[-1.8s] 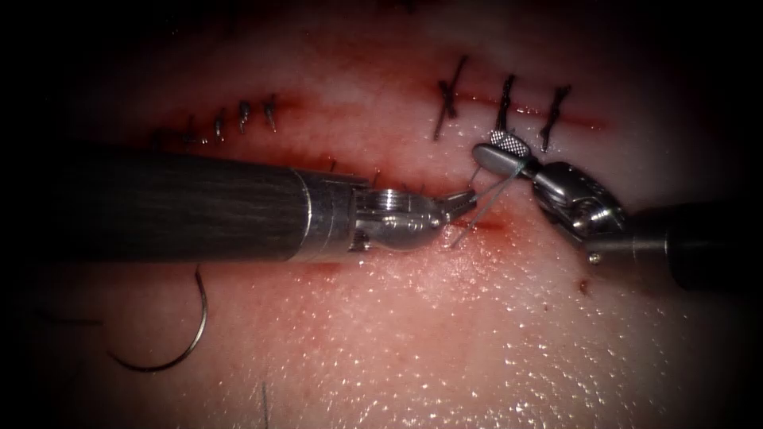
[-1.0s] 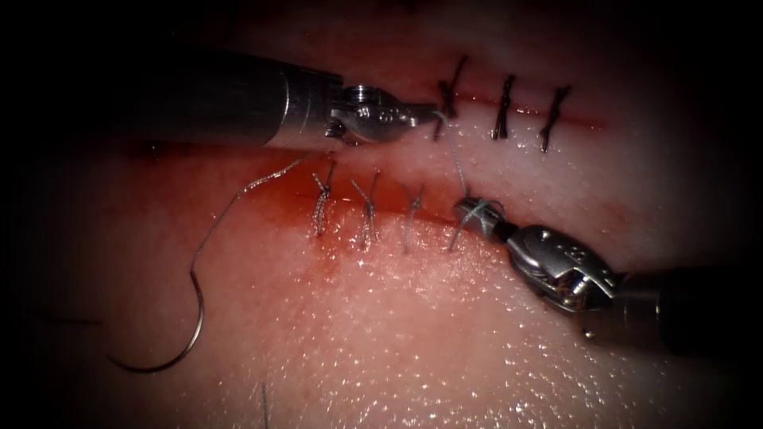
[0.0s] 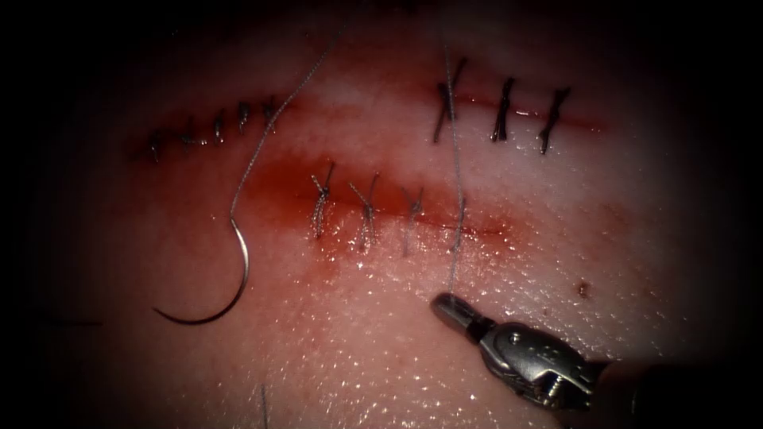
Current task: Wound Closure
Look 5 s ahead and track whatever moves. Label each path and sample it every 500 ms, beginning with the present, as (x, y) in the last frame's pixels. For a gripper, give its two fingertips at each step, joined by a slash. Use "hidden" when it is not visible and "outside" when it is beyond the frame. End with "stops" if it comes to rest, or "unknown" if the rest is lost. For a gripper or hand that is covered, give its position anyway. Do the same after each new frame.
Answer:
grey suture thread: (361, 107) (364, 110) (376, 125) (371, 191) (376, 213) (377, 206) (381, 194) (381, 195) (378, 199) (370, 211) (362, 227)
left gripper: outside outside (414, 40)/(415, 50) (393, 184)/(396, 195) (405, 239)/(409, 250) (416, 225)/(419, 236) (421, 202)/(423, 211) (419, 203)/(421, 212) (413, 207)/(416, 217) (408, 227)/(410, 235) (399, 263)/(402, 272)
right gripper: (433, 306)/(441, 297) (426, 319)/(435, 311) (432, 328)/(441, 319) (427, 338)/(454, 294) (438, 230)/(441, 222) (435, 200)/(435, 192) (447, 285)/(436, 274) (446, 303)/(418, 278) (454, 317)/(418, 284) (445, 322)/(416, 293) (441, 301)/(435, 293)

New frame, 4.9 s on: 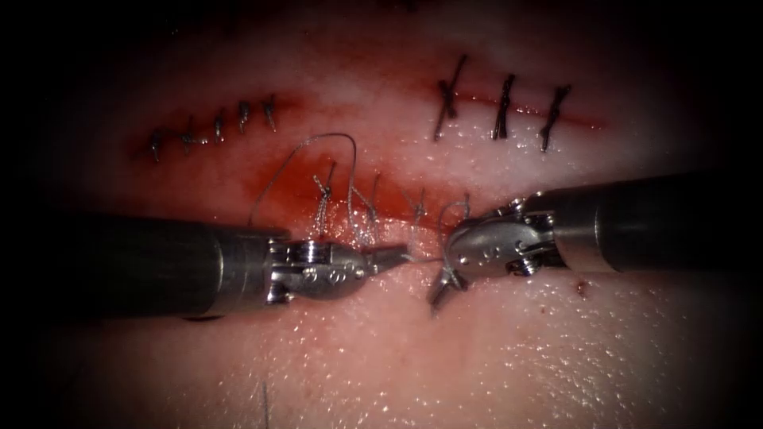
curved suture needle: (229, 296) (230, 297) (216, 308) (190, 232) (182, 200) (179, 186) (178, 168) (177, 159) (189, 159) (208, 147) (221, 140)
grey suture thread: (364, 220) (356, 255) (354, 291) (362, 298) (359, 296) (353, 294) (342, 282) (348, 218) (338, 135) (357, 126) (376, 125)
left gripper: (407, 248)/(409, 256) (370, 324)/(372, 335) (344, 390)/(347, 400) (347, 420)/(350, 425) (357, 423)/(360, 427) (367, 421)/(371, 427) (384, 397)/(387, 411) (434, 280)/(437, 296) (459, 197)/(461, 208) (440, 186)/(442, 197) (432, 189)/(433, 199)
right gripper: (435, 311)/(429, 303) (466, 263)/(458, 256) (482, 213)/(475, 205) (485, 180)/(479, 170) (488, 178)/(480, 154) (491, 184)/(480, 141) (507, 182)/(495, 124) (497, 211)/(496, 157) (435, 199)/(435, 190) (422, 205)/(424, 195) (422, 197)/(426, 187)

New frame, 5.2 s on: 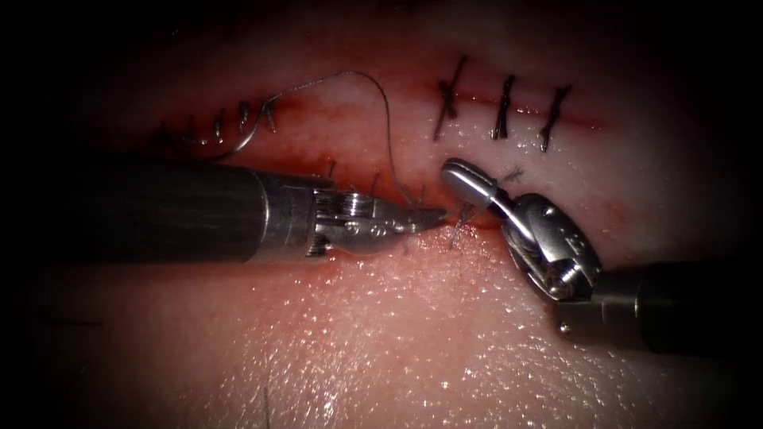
grey suture thread: (385, 137) (395, 149) (399, 149) (401, 149) (403, 149) (400, 136) (397, 120) (394, 104) (398, 103) (404, 105) (410, 107)
left gripper: (446, 212)/(446, 220) (470, 230)/(470, 237) (473, 231)/(473, 238) (476, 236)/(475, 243) (479, 240)/(478, 248) (471, 200)/(470, 208) (460, 148)/(459, 157) (449, 97)/(448, 106) (453, 69)/(452, 78) (461, 46)/(460, 56) (468, 24)/(468, 34)
right gripper: (444, 173)/(449, 162) (480, 192)/(488, 184) (489, 214)/(504, 203) (482, 192)/(494, 183) (476, 169)/(484, 162) (470, 184)/(477, 176) (464, 208)/(470, 199) (458, 232)/(464, 221) (452, 251)/(457, 240) (447, 268)/(450, 259) (441, 285)/(443, 278)

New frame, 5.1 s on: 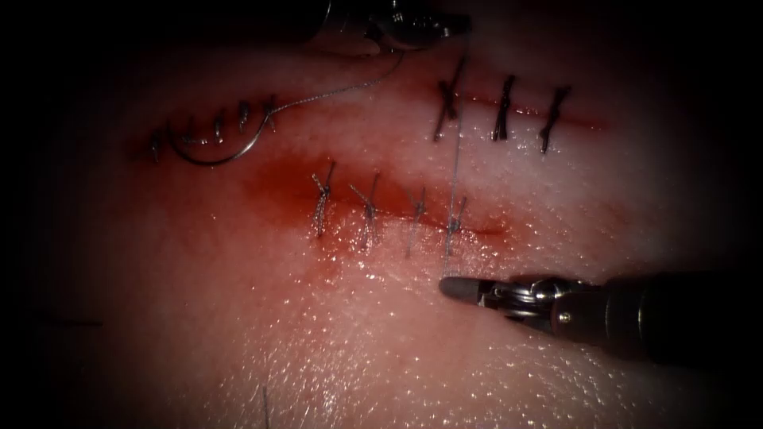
grey suture thread: (411, 107) (406, 95) (416, 102) (427, 117) stops
left gripper: (470, 19)/(470, 30) (461, 0)/(462, 4) (461, 9)/(461, 15) (454, 25)/(454, 37) (453, 29)/(454, 40) (454, 34)/(455, 44) (453, 38)/(454, 49) (451, 36)/(452, 46) (445, 54)/(446, 64) stops
right gripper: (440, 288)/(441, 281) (435, 346)/(436, 339) (433, 363)/(435, 352) (444, 336)/(449, 292) (443, 297)/(452, 239) (428, 276)/(436, 238) (414, 271)/(417, 261) (415, 303)/(418, 292) (434, 311)/(442, 257) (427, 267)/(427, 213) (421, 269)/(413, 217)

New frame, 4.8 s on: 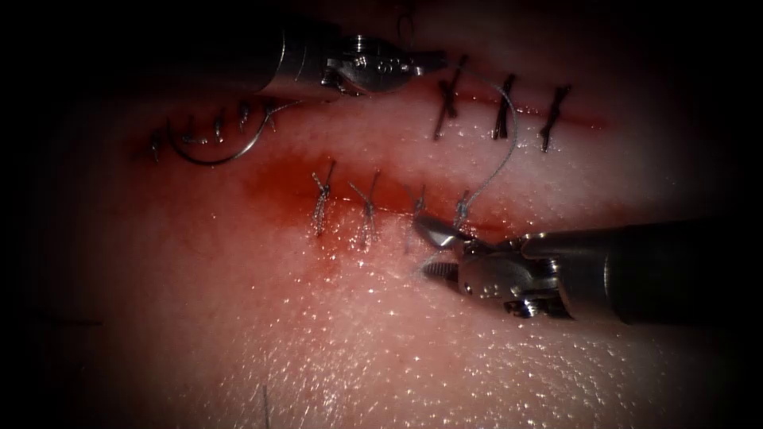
grey suture thread: (429, 119) (429, 119) (429, 119) (419, 111) (410, 102) (402, 95) (402, 96) (402, 100) (402, 101) (402, 99) (409, 100)
left gripper: (445, 54)/(446, 64) (444, 54)/(445, 64) (442, 54)/(444, 64) (439, 34)/(440, 44) (435, 15)/(437, 24) (434, 0)/(435, 7) (438, 0)/(440, 7) (437, 2)/(438, 12) (435, 2)/(437, 11) (436, 4)/(438, 13) outside
right gripper: (423, 271)/(415, 219) (417, 266)/(411, 213) (420, 263)/(421, 254) (424, 261)/(427, 251) (428, 259)/(433, 249) (431, 257)/(437, 246) (430, 256)/(435, 247) (430, 266)/(436, 257) (428, 271)/(434, 261) (421, 304)/(430, 281) (429, 332)/(445, 286)

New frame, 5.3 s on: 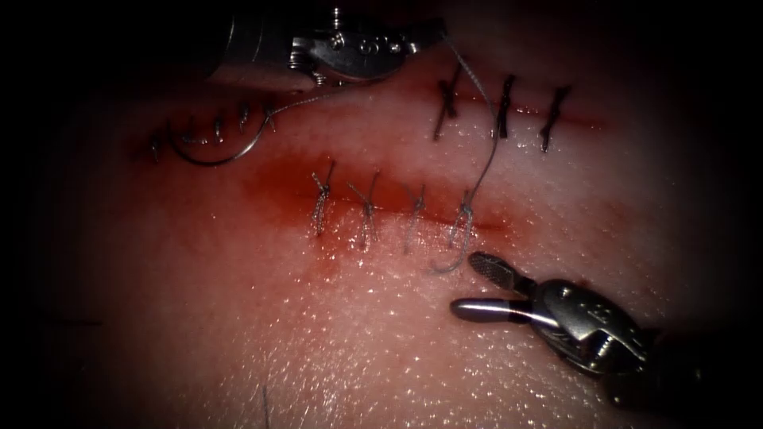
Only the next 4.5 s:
curved suture needle: (218, 149) (206, 137) (204, 138) (202, 138) (199, 142) (190, 159) (176, 179) (176, 186) stops
grey suture thread: (417, 110) (387, 86) (385, 84) (386, 81) (396, 94) (379, 209) (276, 346) (290, 372) stops
left gripper: (442, 20)/(446, 33) (442, 10)/(447, 26) (445, 17)/(450, 35) (450, 25)/(454, 44) (456, 59)/(460, 76) (430, 200)/(435, 216) (361, 366)/(367, 386) (276, 382)/(289, 427) (334, 307)/(349, 369) (439, 226)/(457, 281)
right gripper: (452, 307)/(471, 257) (458, 238)/(482, 193) (434, 217)/(456, 171) (413, 193)/(432, 153) (416, 163)/(422, 154) (461, 168)/(466, 158) (492, 178)/(499, 158) (485, 202)/(501, 146) (495, 214)/(509, 155) (495, 225)/(508, 166)

